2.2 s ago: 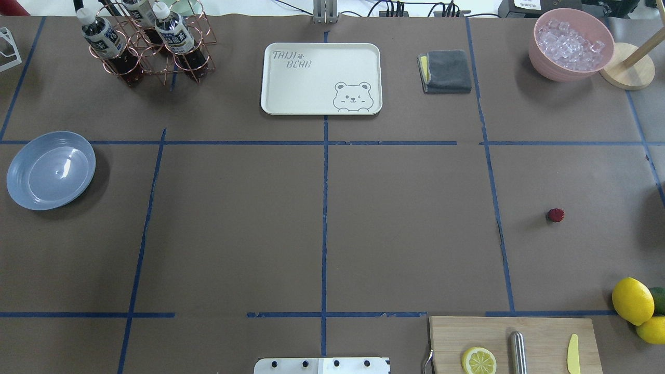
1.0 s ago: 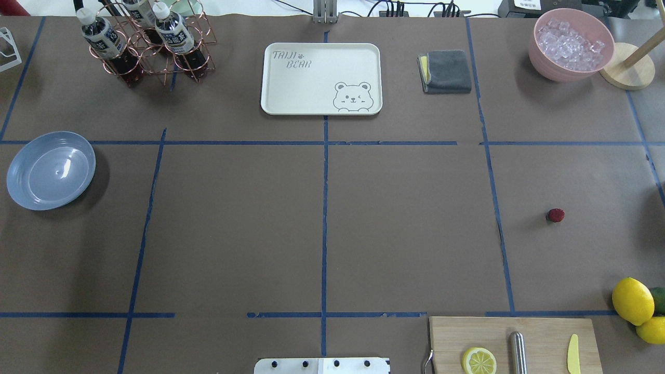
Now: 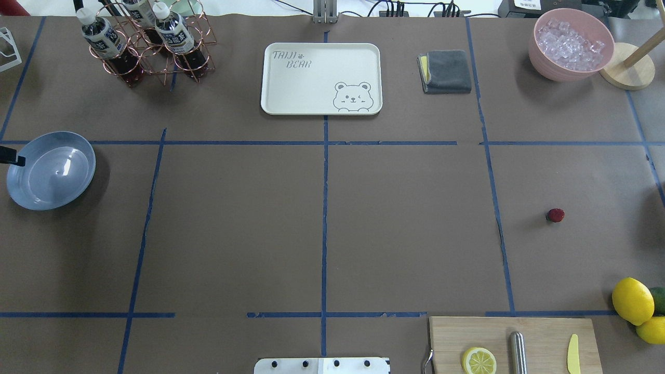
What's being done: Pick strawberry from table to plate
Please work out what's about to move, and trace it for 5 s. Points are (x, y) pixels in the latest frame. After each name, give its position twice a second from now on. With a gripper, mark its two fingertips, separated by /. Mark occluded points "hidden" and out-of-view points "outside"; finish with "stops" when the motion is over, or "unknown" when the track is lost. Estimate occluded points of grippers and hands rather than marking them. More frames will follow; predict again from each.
blue plate: (51, 170) (51, 170) (51, 170) (51, 170) (53, 167) (60, 153) (146, 145) (266, 148) (308, 175) (328, 202) (327, 203)
robot's left gripper: outside/(21, 172) (4, 175)/(31, 174) (7, 179)/(27, 178) (8, 180)/(24, 180) (17, 181)/(20, 181) (15, 165)/(17, 164) (81, 144)/(82, 144) (221, 170)/(223, 169) (284, 205)/(285, 204) (286, 222)/(288, 221) (274, 224)/(294, 215)
robot's right gripper: outside outside outside outside outside outside outside outside (624, 132)/(661, 137) (616, 133)/(652, 138) (606, 140)/(642, 145)

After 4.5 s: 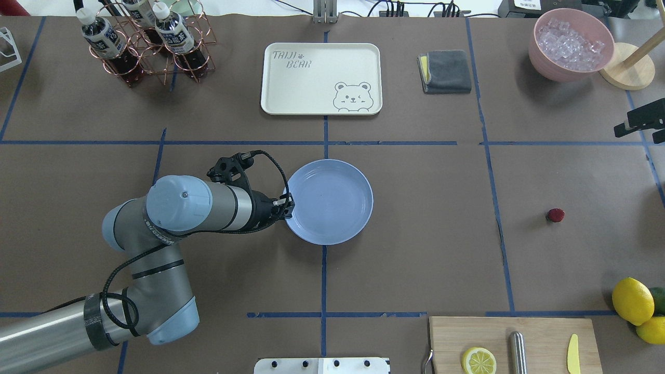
small red strawberry: (556, 215) (556, 215) (556, 215) (556, 215) (556, 215) (556, 215) (548, 206) (535, 194) (418, 172) (355, 185) (327, 193)
robot's left gripper: (286, 222)/(288, 221) (274, 224)/(294, 215) (238, 190)/(275, 178) (197, 151)/(238, 141) (167, 142)/(209, 134) (160, 142)/(202, 135) (155, 143)/(197, 135) (86, 122)/(130, 120) outside/(34, 119) outside outside
robot's right gripper: (616, 133)/(652, 138) (606, 140)/(642, 145) (569, 174)/(604, 177) (545, 202)/(581, 203) (539, 211)/(573, 211) (543, 214)/(565, 214) (546, 211)/(559, 211) (526, 192)/(539, 192) (408, 169)/(423, 169) (346, 187)/(360, 186) (318, 192)/(332, 192)

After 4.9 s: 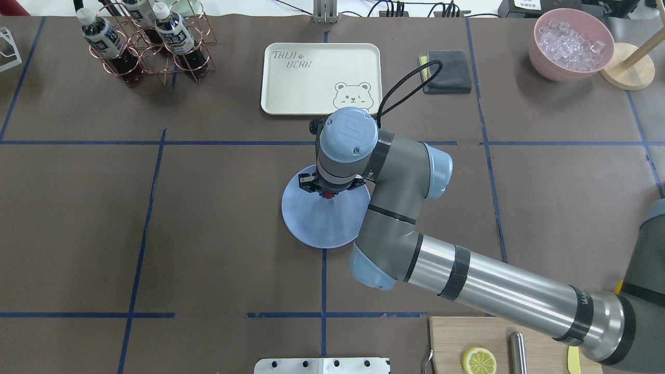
robot's right gripper: (321, 192)/(335, 191) (309, 196)/(331, 196) (320, 191)/(361, 191) (424, 151)/(467, 143) (575, 134)/(615, 122) outside outside outside stops

